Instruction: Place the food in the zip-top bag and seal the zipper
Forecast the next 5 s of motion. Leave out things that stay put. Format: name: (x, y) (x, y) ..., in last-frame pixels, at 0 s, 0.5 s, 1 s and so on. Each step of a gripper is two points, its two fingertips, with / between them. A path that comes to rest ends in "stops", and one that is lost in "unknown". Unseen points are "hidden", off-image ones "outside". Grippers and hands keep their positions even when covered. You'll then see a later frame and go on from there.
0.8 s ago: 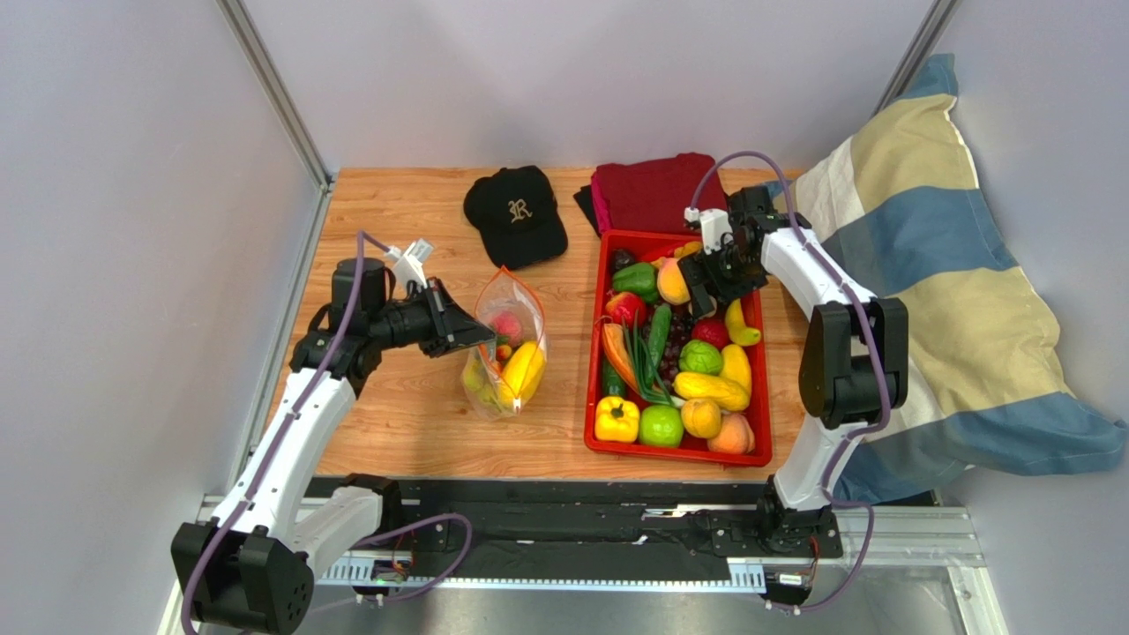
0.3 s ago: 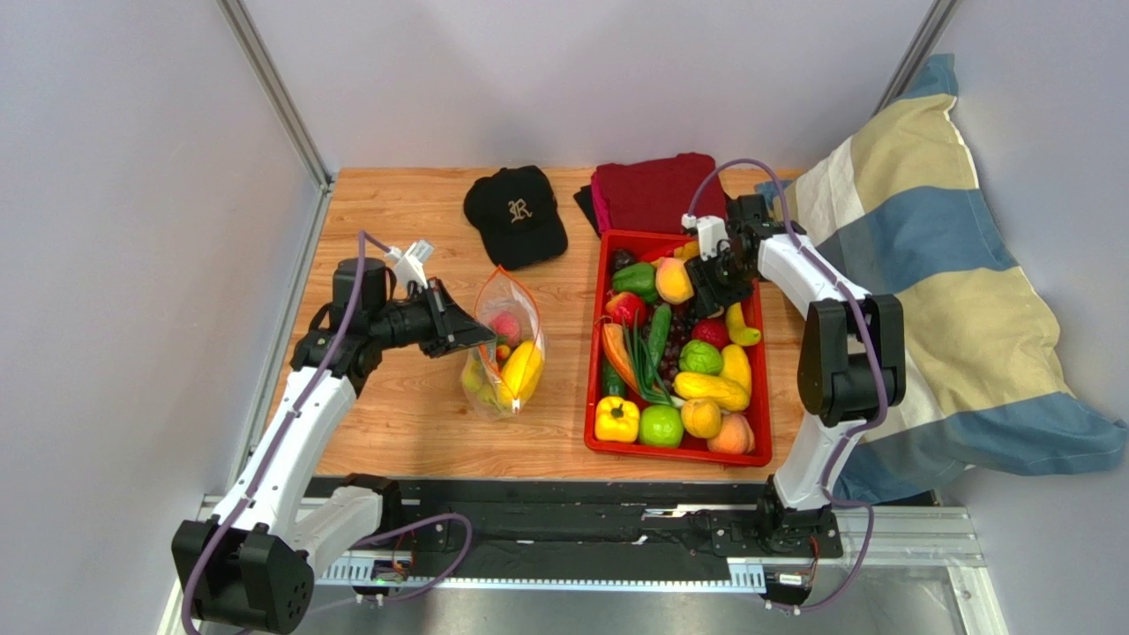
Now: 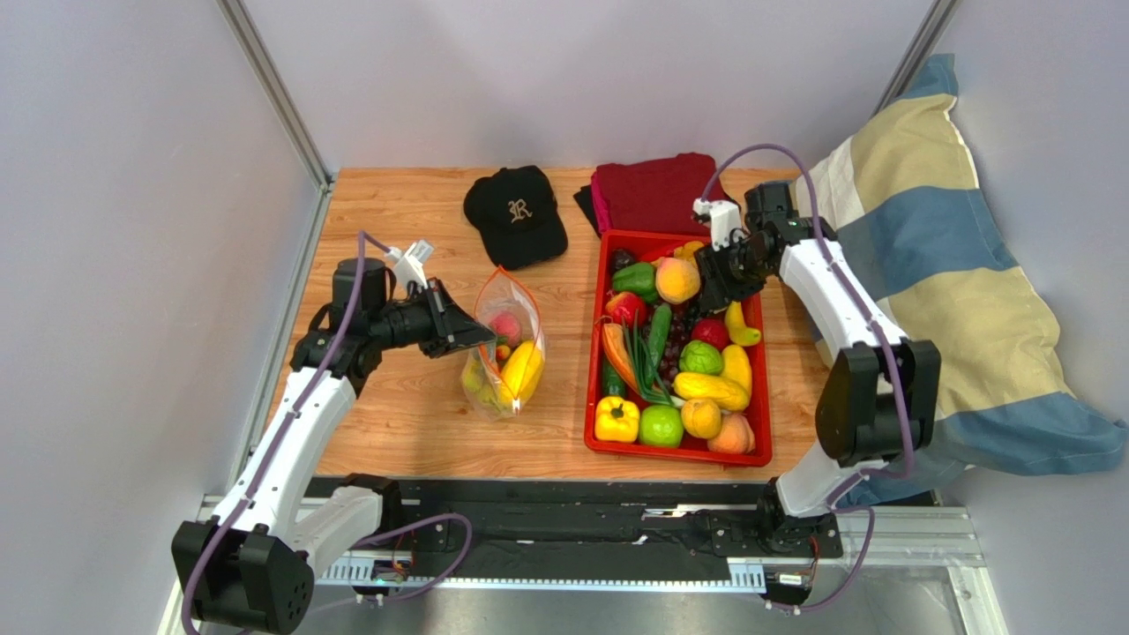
clear zip-top bag with orange zipper: (505, 347) (505, 347) (509, 347) (511, 340) (508, 334) (508, 335) (521, 353) (522, 379) (516, 391) stops
pale garlic bulb: hidden (517, 295) (522, 312) (520, 316) (513, 308) (507, 312) (505, 338) (501, 368) (496, 380) stops
robot's left gripper: (494, 335)/(494, 335) (494, 336)/(494, 336) (492, 331)/(492, 331) (497, 301)/(497, 301) (501, 296)/(501, 296) (497, 300)/(497, 300) (458, 316)/(478, 334) (535, 330)/(540, 360) (572, 342)/(571, 373) (574, 342)/(575, 367) (576, 359)/(576, 359)
robot's right gripper: (703, 306)/(718, 299) (553, 283)/(562, 266) (500, 338)/(519, 293) (560, 335)/(591, 297) (535, 357)/(563, 334) (542, 345)/(543, 344) (556, 361)/(557, 359) (563, 371)/(563, 369) stops

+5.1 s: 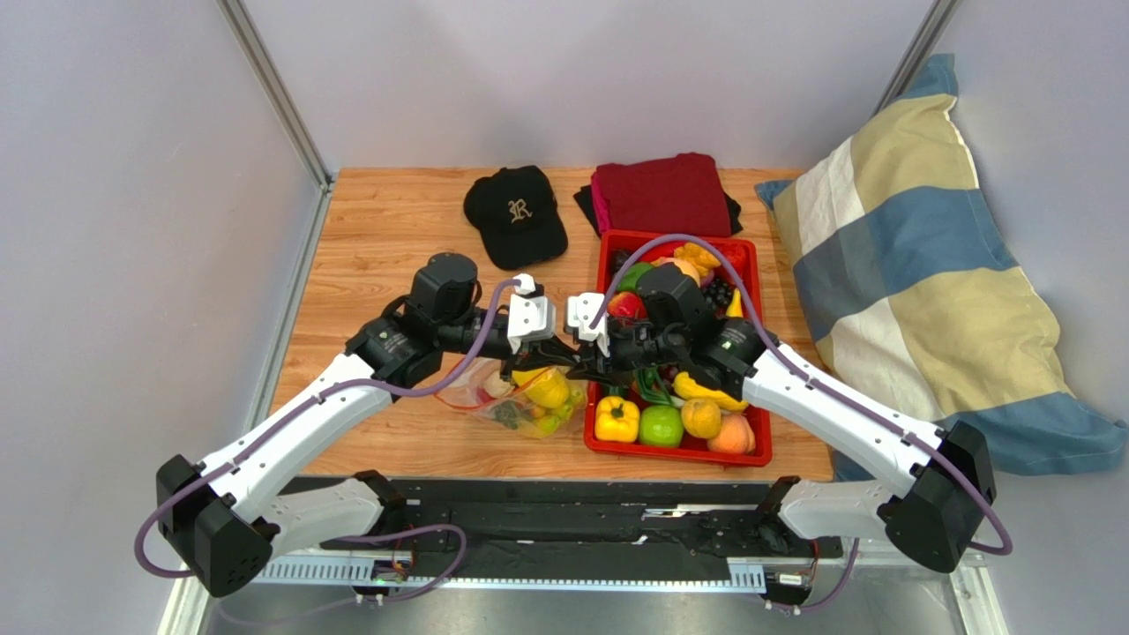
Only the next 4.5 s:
clear zip-top bag with orange zipper: (517, 392) (517, 392) (522, 395) (525, 397) (529, 398) (514, 390) (493, 391) (498, 387) (501, 374) (499, 370)
pale garlic bulb: (497, 385) (499, 386) (499, 390) (502, 399) (503, 402) (489, 397) (466, 394) (476, 378) (471, 358) (468, 358)
robot's left gripper: (577, 360)/(577, 360) (576, 361)/(576, 361) (569, 364)/(569, 364) (516, 363)/(516, 363) (448, 390)/(448, 390) (419, 374)/(419, 374) (401, 378)/(401, 378) (428, 326)/(428, 326) (417, 269)/(455, 301) (428, 221)/(471, 238)
robot's right gripper: (566, 376)/(566, 370) (570, 372)/(570, 368) (576, 373)/(576, 373) (596, 360)/(596, 360) (606, 354)/(606, 354) (582, 339)/(582, 339) (556, 368)/(556, 368) (544, 333)/(544, 333) (543, 307)/(568, 275) (655, 237)/(699, 213)

